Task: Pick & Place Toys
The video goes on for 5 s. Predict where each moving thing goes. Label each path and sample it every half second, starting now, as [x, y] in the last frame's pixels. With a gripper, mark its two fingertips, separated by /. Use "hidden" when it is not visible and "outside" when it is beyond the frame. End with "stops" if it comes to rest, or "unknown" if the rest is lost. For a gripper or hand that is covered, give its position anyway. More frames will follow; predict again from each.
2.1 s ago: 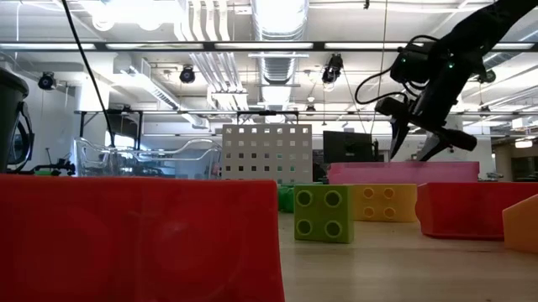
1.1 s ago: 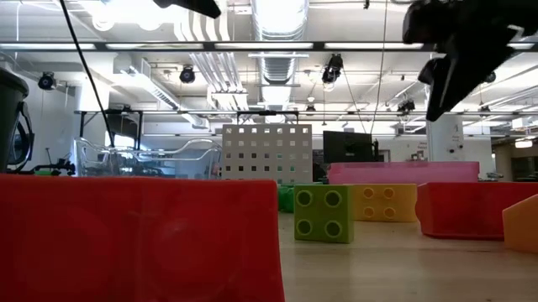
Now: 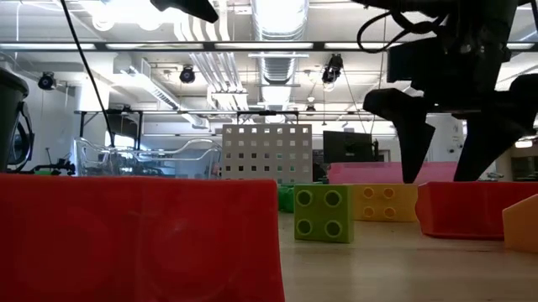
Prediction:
robot's left gripper: [216, 20]/outside [215, 24]/outside [216, 23]/outside [235, 41]/[237, 1] [236, 38]/outside [234, 41]/outside [227, 50]/[229, 13] stops
robot's right gripper: [453, 195]/[409, 185] [457, 199]/[411, 189] [448, 212]/[411, 202] [426, 202]/[425, 202] [422, 178]/[422, 177] [423, 169]/[422, 169] [438, 171]/[403, 168] [400, 160]/[382, 160] [412, 199]/[397, 191] [410, 218]/[398, 208] [409, 213]/[402, 207]

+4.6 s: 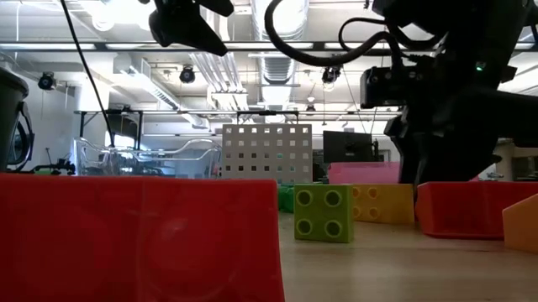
small yellow toy block: hidden hidden [381, 12] hidden hidden hidden hidden hidden [283, 2] [249, 19] [210, 60]
robot's left gripper: [226, 52]/[229, 14] [226, 52]/[231, 13] [254, 32]/outside [287, 19]/outside [302, 10]/outside [301, 10]/outside [302, 6]/outside outside outside [260, 22]/[266, 14] [222, 74]/[227, 69]
robot's right gripper: [410, 220]/[399, 211] [406, 205]/[399, 200] [391, 71]/[382, 72] outside outside outside outside outside outside outside outside

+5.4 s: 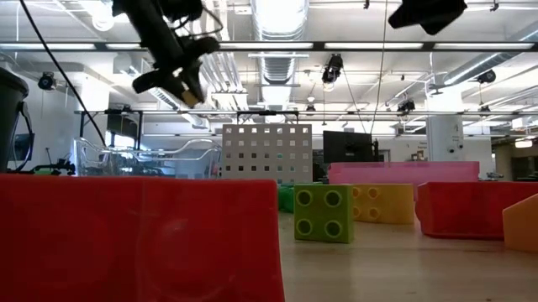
small yellow toy block: [189, 99] [161, 135] [152, 159] [149, 168] [148, 172] hidden hidden hidden hidden hidden hidden
robot's left gripper: [195, 107]/[202, 104] [164, 145]/[171, 144] [152, 168]/[159, 168] [149, 176]/[156, 177] [143, 177]/[156, 179] [138, 176]/[161, 180] [138, 176]/[171, 174] [157, 140]/[186, 133] [164, 112]/[188, 92] [198, 82]/[206, 52] [192, 87]/[207, 55]
robot's right gripper: [407, 6]/[392, 24] [415, 55]/[409, 62] [414, 60]/[411, 63] [414, 61]/[411, 63] [414, 61]/[411, 64] [414, 60]/[411, 63] [414, 60]/[411, 63] [411, 70]/[408, 72] [387, 113]/[381, 117] [384, 114]/[380, 131] [374, 179]/[377, 182]

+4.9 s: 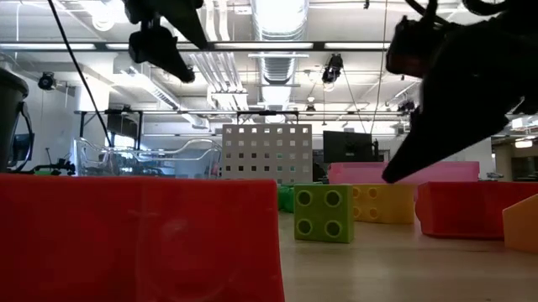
yellow-orange studded toy block: [381, 204] [381, 204] [380, 202] [379, 201] [365, 141] [342, 41] [330, 0] hidden [301, 0] [292, 0] [264, 15]
robot's left gripper: [191, 82]/[205, 51] [196, 103]/[211, 73] [209, 93]/[224, 58] [215, 88]/[229, 51] [217, 85]/[230, 46] [250, 37]/outside [276, 8]/outside [283, 17]/outside [286, 18]/outside [288, 10]/outside [290, 1]/outside
robot's right gripper: [383, 177]/[384, 181] [362, 189]/[370, 186] [362, 207]/[373, 200] [372, 211]/[377, 206] [372, 205]/[373, 202] [344, 35]/[343, 43] outside outside outside outside outside

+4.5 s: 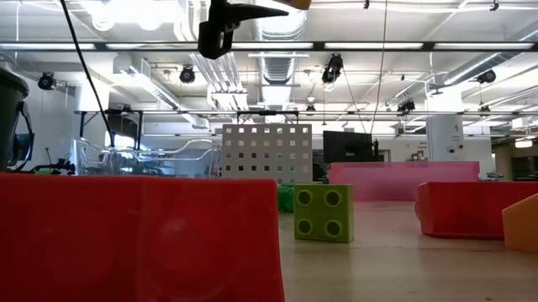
yellow-orange studded toy block: [292, 0] [264, 15] [237, 31] [208, 57] [171, 128] [166, 154] [163, 167] [161, 169] [161, 170] [159, 174] [157, 181]
robot's left gripper: [288, 10]/outside [290, 1]/outside [272, 8]/outside [205, 69]/[214, 59] [170, 133]/[180, 131] [163, 159]/[173, 159] [159, 174]/[169, 175] [159, 176]/[169, 177] [156, 176]/[177, 177] [155, 176]/[184, 177] [161, 164]/[187, 164]
robot's right gripper: outside outside [285, 4]/[293, 3] [312, 20]/[324, 32] [357, 30]/[362, 50] [361, 42]/[365, 60] [364, 50]/[367, 66] [367, 59]/[370, 73] stops

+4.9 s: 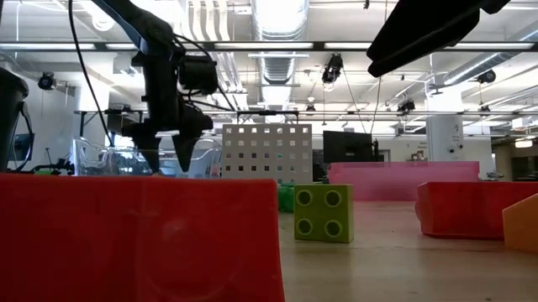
orange toy block: [530, 223] [530, 223] [530, 223] [530, 223] [530, 223] [536, 226] [524, 161] [437, 30] hidden hidden hidden
robot's left gripper: [158, 171]/[185, 171] [186, 136]/[208, 130] [220, 108]/[237, 85] [225, 99]/[241, 72] [225, 100]/[241, 71] [225, 99]/[241, 70] [225, 99]/[241, 70] [275, 22]/outside outside outside outside
robot's right gripper: [371, 61]/[373, 75] [417, 76]/[402, 97] [533, 86]/[502, 126] outside outside outside outside outside/[441, 10] outside outside outside

